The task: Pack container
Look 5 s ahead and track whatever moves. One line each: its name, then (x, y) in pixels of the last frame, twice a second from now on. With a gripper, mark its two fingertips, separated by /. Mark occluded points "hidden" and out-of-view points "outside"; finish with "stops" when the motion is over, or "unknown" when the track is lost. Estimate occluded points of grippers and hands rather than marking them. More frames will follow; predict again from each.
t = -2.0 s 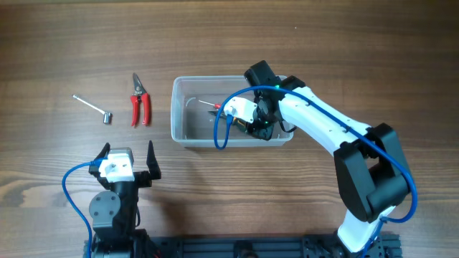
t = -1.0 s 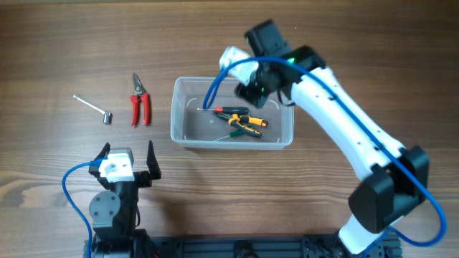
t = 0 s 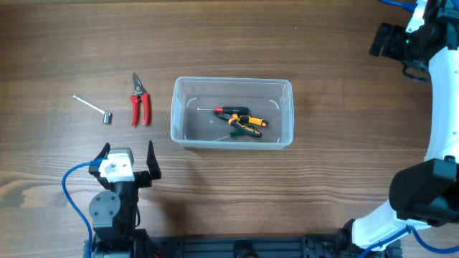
robot's left gripper: (110, 144)/(149, 142) (110, 138)/(148, 135) (100, 92)/(139, 82) (126, 66)/(159, 55) (143, 99)/(172, 87) (145, 102)/(174, 92) (132, 107)/(163, 97) (145, 102)/(146, 101) (141, 98)/(149, 97) (145, 108)/(152, 107) (145, 104)/(153, 103)

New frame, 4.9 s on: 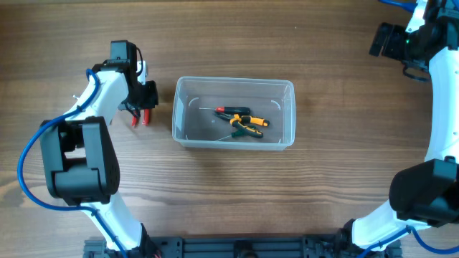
red-handled pruning shears: (141, 102) (141, 102) (141, 102) (141, 102) (136, 82) (121, 47) (206, 63) (261, 92) (235, 108) (220, 106) (217, 105)
robot's left gripper: (145, 104)/(152, 103) (144, 108)/(153, 107) (145, 107)/(151, 106) (147, 106)/(148, 106) (142, 85)/(142, 85) (125, 46)/(126, 46) (216, 57)/(216, 57) (258, 101)/(258, 101) (236, 116)/(236, 116) (221, 110)/(222, 113) (221, 110)/(223, 113)

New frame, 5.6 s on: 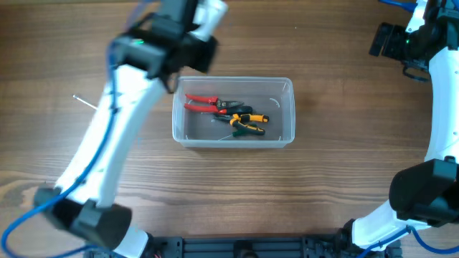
silver socket wrench: (95, 108) (95, 108) (95, 108) (95, 108) (95, 108) (95, 108) (95, 108) (92, 111) (88, 108) (85, 88) (118, 57)
robot's left gripper: (196, 43)/(202, 45) (77, 80)/(80, 78) (68, 119)/(75, 110) (83, 113)/(92, 101) (82, 109)/(90, 97) (92, 119)/(99, 106) (92, 119)/(100, 105) (94, 116)/(96, 113) (97, 119)/(97, 118) (78, 82)/(78, 82) (130, 46)/(130, 46)

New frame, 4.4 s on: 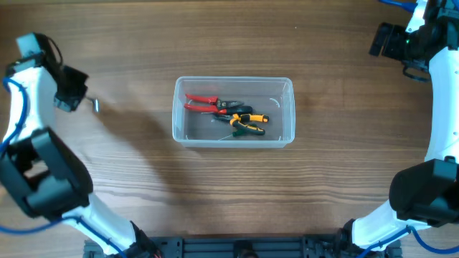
silver socket wrench: (81, 96) (99, 55) (194, 63) hidden (229, 105) (230, 115) (231, 121) stops
robot's left gripper: (83, 94)/(84, 93) (107, 49)/(107, 49) (209, 58)/(209, 58) (239, 79)/(239, 79) (239, 90)/(239, 91) (232, 120)/(233, 122) (227, 117)/(234, 125) (212, 49)/(241, 76) (101, 30)/(143, 19) stops
robot's right gripper: (374, 45)/(413, 56) (374, 45)/(413, 56) (374, 45)/(413, 56) (374, 45)/(413, 56) (374, 45)/(413, 56) (374, 45)/(413, 56) (374, 45)/(413, 56) (374, 45)/(413, 56) (374, 45)/(413, 56) (374, 45)/(413, 56) (378, 38)/(419, 49)

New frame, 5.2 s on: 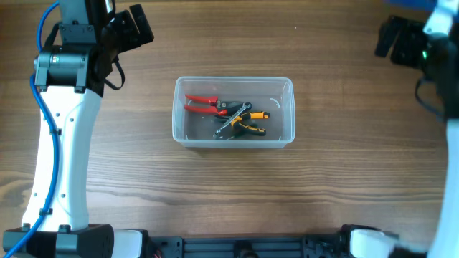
robot's left gripper: (100, 31)/(142, 18) (100, 31)/(142, 19) (100, 31)/(142, 19) (100, 31)/(142, 19) (100, 31)/(142, 19) (100, 31)/(142, 19) (100, 31)/(142, 19) (100, 31)/(142, 19) (100, 31)/(142, 19) outside outside
robot's right gripper: (383, 27)/(432, 36) (408, 84)/outside (370, 116)/(430, 109) (337, 124)/(383, 118) (334, 125)/(375, 123) (333, 127)/(374, 124) (325, 132)/(364, 128) stops

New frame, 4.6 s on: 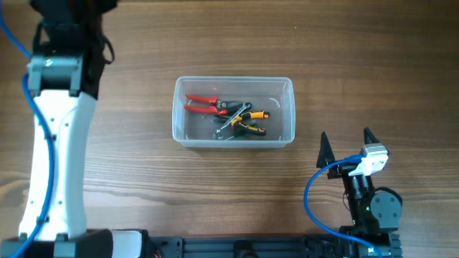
robot's left gripper: outside outside/(9, 22) outside/(17, 103) (67, 132)/(90, 107) (80, 145)/(102, 124) (90, 149)/(111, 129) (96, 151)/(116, 131) (94, 146)/(117, 129) (102, 138)/(140, 131) (107, 139)/(147, 135) (107, 139)/(147, 136)

